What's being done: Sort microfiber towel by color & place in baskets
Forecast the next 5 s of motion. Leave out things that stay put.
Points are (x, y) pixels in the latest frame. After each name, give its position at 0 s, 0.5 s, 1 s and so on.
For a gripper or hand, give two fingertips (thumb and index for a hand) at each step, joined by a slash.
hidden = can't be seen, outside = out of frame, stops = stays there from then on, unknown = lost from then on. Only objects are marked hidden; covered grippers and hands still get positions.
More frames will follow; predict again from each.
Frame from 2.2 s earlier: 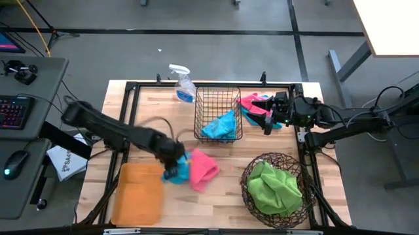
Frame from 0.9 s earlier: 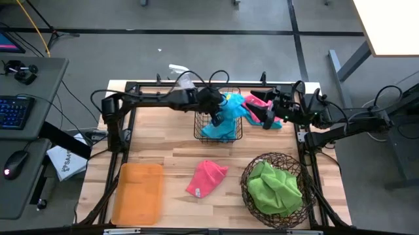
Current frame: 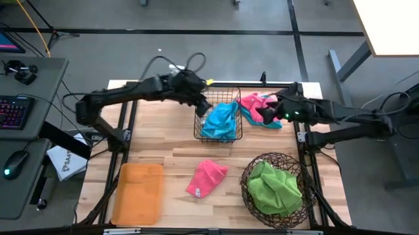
blue microfiber towel: (260, 115) (260, 115) (259, 116) (259, 116) (258, 117) (256, 101) (252, 90) (238, 100) (223, 109) (216, 115) (216, 116)
pink microfiber towel: (259, 106) (259, 106) (259, 107) (259, 108) (259, 109) (265, 116) (270, 121) stops
robot's left gripper: (206, 99)/(211, 106) (192, 91)/(197, 97) (190, 96)/(196, 103) (190, 97)/(196, 104) (190, 97)/(196, 104) (190, 96)/(196, 104) (192, 87)/(196, 97) (180, 79)/(183, 89) (181, 84)/(184, 93) (180, 87)/(183, 96) (194, 137)/(195, 147)
robot's right gripper: (256, 108)/(265, 103) (264, 122)/(275, 115) (269, 128)/(280, 123) (272, 126)/(279, 123) (272, 129)/(273, 128) (277, 100)/(277, 100) (246, 83)/(246, 83) (230, 98)/(230, 98) (214, 113)/(216, 111) (215, 118)/(220, 109) (239, 153)/(240, 141)

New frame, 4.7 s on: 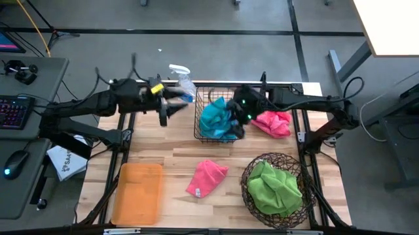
pink microfiber towel with tag: (206, 178) (206, 178) (206, 178) (190, 181) (163, 186) (136, 191) (135, 194) stops
robot's left gripper: (185, 95)/(188, 104) (198, 154)/(196, 166) (209, 168)/(206, 178) (203, 173)/(203, 178) (182, 173)/(182, 173) (130, 185)/(130, 185) (130, 184)/(130, 188) (142, 183)/(142, 194) (153, 161)/(155, 172) (161, 141)/(166, 151) (169, 131)/(174, 141)
robot's right gripper: (223, 132)/(226, 122) (240, 159)/(242, 146) (241, 167)/(246, 155) (242, 177)/(248, 164) (245, 183)/(251, 168) (244, 179)/(250, 164) (241, 174)/(248, 160) (247, 151)/(259, 142) (266, 121)/(278, 120) (265, 119)/(276, 122) (270, 125)/(271, 125)

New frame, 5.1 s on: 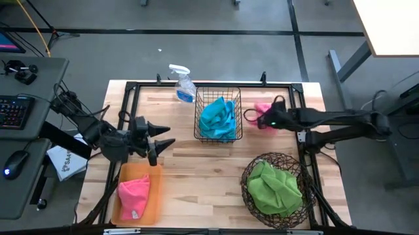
pink microfiber towel: (266, 117) (232, 120) (217, 149) (201, 178) (188, 166) (168, 179) (149, 191) (137, 199) stops
robot's left gripper: (170, 129)/(175, 139) (189, 131)/(193, 142) (206, 150)/(206, 162) (212, 163)/(210, 176) (198, 162)/(198, 162) (152, 182)/(152, 182) (147, 196)/(147, 196) (145, 194)/(145, 194) (140, 194)/(139, 201) (141, 186)/(141, 195) (133, 190)/(133, 199)
robot's right gripper: (268, 119)/(268, 119) (242, 120)/(242, 120) (215, 160)/(215, 159) (203, 174)/(203, 173) (211, 174)/(213, 163) (226, 170)/(231, 154) (228, 168)/(234, 153) (228, 170)/(234, 155) (229, 169)/(235, 154) (228, 166)/(235, 152) (228, 165)/(234, 151)

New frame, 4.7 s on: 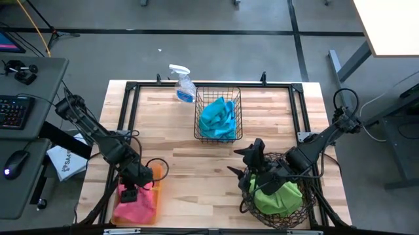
robot's left gripper: (132, 189)/(132, 198) (155, 170)/(155, 179) (165, 126)/(165, 126) (165, 132)/(165, 132) stops
robot's right gripper: (228, 166)/(234, 152) (227, 163)/(234, 149) (227, 139)/(228, 137) (260, 131)/(260, 130) (260, 134)/(260, 134) (252, 112)/(252, 112) (262, 124)/(262, 124) (266, 131)/(266, 131) (263, 128)/(263, 128) stops

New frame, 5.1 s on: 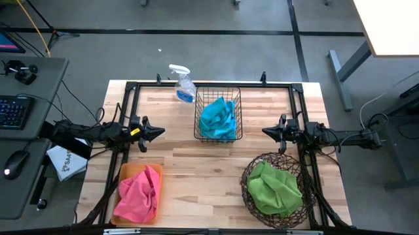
human hand: outside outside outside outside outside outside outside outside outside (0, 203)/(8, 197) (1, 177)/(15, 169)
robot's left gripper: (165, 131)/(165, 131) (165, 132)/(165, 132) (164, 144)/(164, 144) stops

